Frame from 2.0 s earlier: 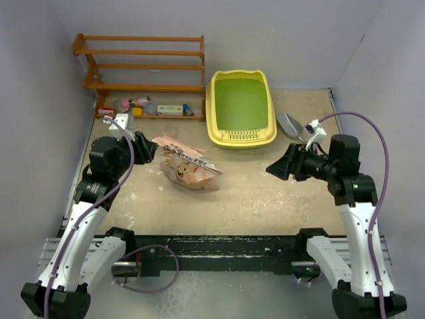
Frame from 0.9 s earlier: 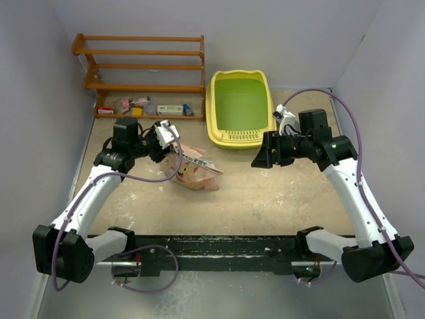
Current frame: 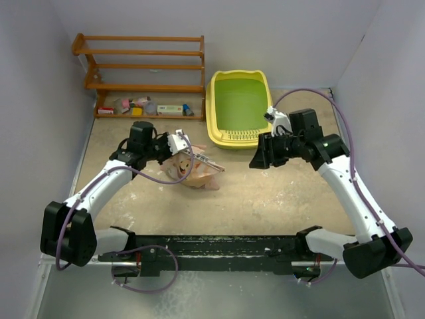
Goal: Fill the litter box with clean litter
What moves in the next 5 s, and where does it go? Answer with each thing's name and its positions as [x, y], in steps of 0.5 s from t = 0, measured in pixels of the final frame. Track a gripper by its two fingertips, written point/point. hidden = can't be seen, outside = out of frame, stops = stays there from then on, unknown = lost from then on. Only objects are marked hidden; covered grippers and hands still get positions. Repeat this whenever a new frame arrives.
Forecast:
white bag clip: [205, 161] [210, 164] [209, 162] [209, 162] [214, 162] [223, 160] [260, 172] [252, 195] stops
robot's left gripper: [178, 150]/[178, 150] [185, 151]/[185, 151] [185, 151]/[185, 151] [185, 151]/[185, 151] [185, 151]/[185, 151] [186, 151]/[186, 151] [186, 151]/[186, 151] [186, 151]/[186, 151] [184, 144]/[190, 151] [158, 119]/[174, 123] [173, 134]/[181, 132]
robot's right gripper: [250, 165]/[258, 162] [223, 162]/[232, 154] [213, 163]/[221, 153] [201, 168]/[208, 159] [209, 163]/[212, 160] [225, 161]/[225, 161] [272, 166]/[272, 166] [253, 195]/[253, 195] [246, 194]/[256, 194] [247, 189]/[257, 188] [252, 192]/[262, 190]

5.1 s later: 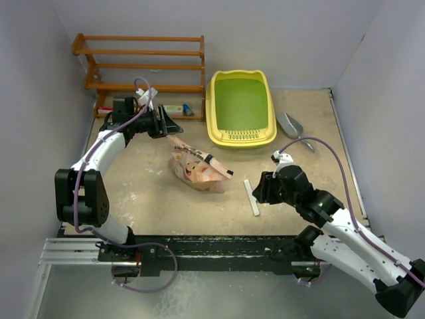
robot's left gripper: [176, 133]/[183, 131] [181, 138]/[185, 136] [179, 142]/[182, 141] [189, 146]/[191, 146] [163, 141]/[174, 140] [177, 140]/[183, 140] [185, 143]/[185, 143] [183, 138]/[183, 138] [182, 137]/[182, 137] [180, 136]/[181, 137] [172, 131]/[179, 135]
robot's right gripper: [253, 192]/[263, 191] [255, 193]/[265, 191] [255, 193]/[265, 191] [255, 192]/[265, 191] [255, 193]/[265, 191] [248, 195]/[259, 192] [221, 183]/[231, 176] [211, 173]/[219, 167] [194, 163]/[198, 157] [192, 160]/[193, 158] [198, 157]/[198, 157]

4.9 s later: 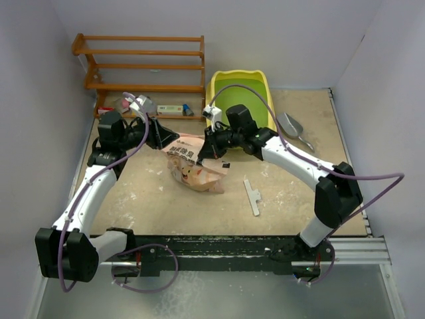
robot's left gripper: [173, 131]/[179, 135] [168, 129]/[177, 134] [166, 127]/[173, 131] [156, 125]/[163, 127] [156, 126]/[163, 127] [157, 126]/[163, 128] [157, 127]/[164, 128] [160, 127]/[166, 130] [162, 127]/[167, 132] [165, 126]/[169, 132] [173, 127]/[177, 133]
robot's right gripper: [198, 156]/[198, 156] [204, 159]/[204, 159] [203, 168]/[213, 157] [216, 134]/[228, 134] [204, 139]/[212, 140] [204, 152]/[212, 152] [196, 146]/[201, 148] [199, 137]/[199, 137] [198, 146]/[198, 146] [194, 150]/[194, 150] [193, 149]/[193, 149]

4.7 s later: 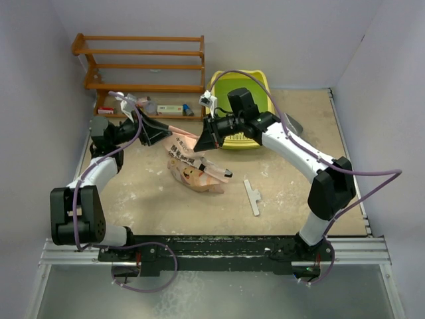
pink cat litter bag: [195, 162] [195, 164] [195, 164] [196, 165] [196, 163] [195, 159] [191, 150] [189, 149] [188, 151] stops
robot's left gripper: [170, 128]/[172, 133] [176, 131]/[180, 138] [170, 130]/[174, 137] [176, 134]/[178, 140] [175, 138]/[175, 138] [172, 133]/[172, 133] [170, 119]/[170, 119] [165, 127]/[165, 127] [163, 131]/[163, 131] stops
robot's right gripper: [193, 150]/[194, 150] [194, 151]/[194, 151] [196, 153]/[196, 153] [196, 154]/[196, 154] [194, 142]/[194, 142] [196, 135]/[196, 135] [195, 126]/[196, 126] [195, 141]/[202, 136] [209, 139]/[218, 133] [208, 152]/[216, 147] [205, 150]/[211, 143]

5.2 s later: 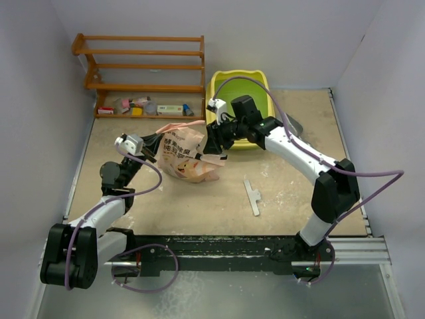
robot's left gripper: [163, 132]/[163, 132] [163, 132]/[163, 132] [163, 132]/[163, 132] [164, 132]/[164, 132] [165, 132]/[165, 132] [164, 132]/[164, 132] [165, 132]/[165, 132] [169, 127]/[175, 133] [161, 122]/[171, 132] [164, 72]/[175, 93] [173, 115]/[176, 132]
robot's right gripper: [203, 152]/[210, 145] [200, 152]/[206, 145] [198, 152]/[204, 146] [198, 151]/[201, 147] [197, 148]/[199, 145] [198, 147]/[198, 147] [201, 141]/[201, 141] [204, 129]/[204, 129] [232, 116]/[249, 107] [233, 141]/[241, 135] [230, 150]/[234, 144]

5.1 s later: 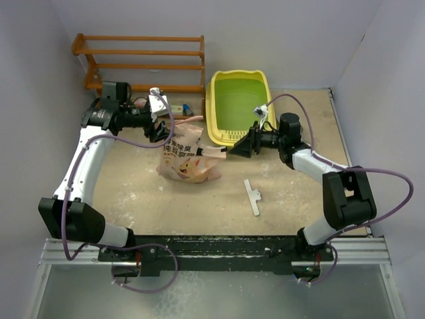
pink cat litter bag: [189, 152] [189, 153] [188, 154] [205, 152] [211, 159] [213, 164] [213, 166] [212, 166] [212, 165] [212, 163] [211, 156]
robot's left gripper: [173, 117]/[176, 134] [177, 132]/[179, 142] [179, 134]/[179, 134] [202, 131]/[202, 131] [192, 137]/[192, 137] [188, 148]/[188, 148] [190, 150]/[190, 150] [191, 150]/[191, 150] [193, 150]/[193, 150] [194, 148]/[194, 148] [188, 123]/[193, 129]
robot's right gripper: [229, 151]/[233, 145] [219, 163]/[222, 156] [214, 161]/[214, 161] [228, 149]/[228, 149] [239, 160]/[239, 160] [232, 164]/[241, 157] [223, 156]/[229, 150] [223, 162]/[231, 154] [228, 158]/[228, 158] [231, 141]/[231, 141] [234, 126]/[254, 120]

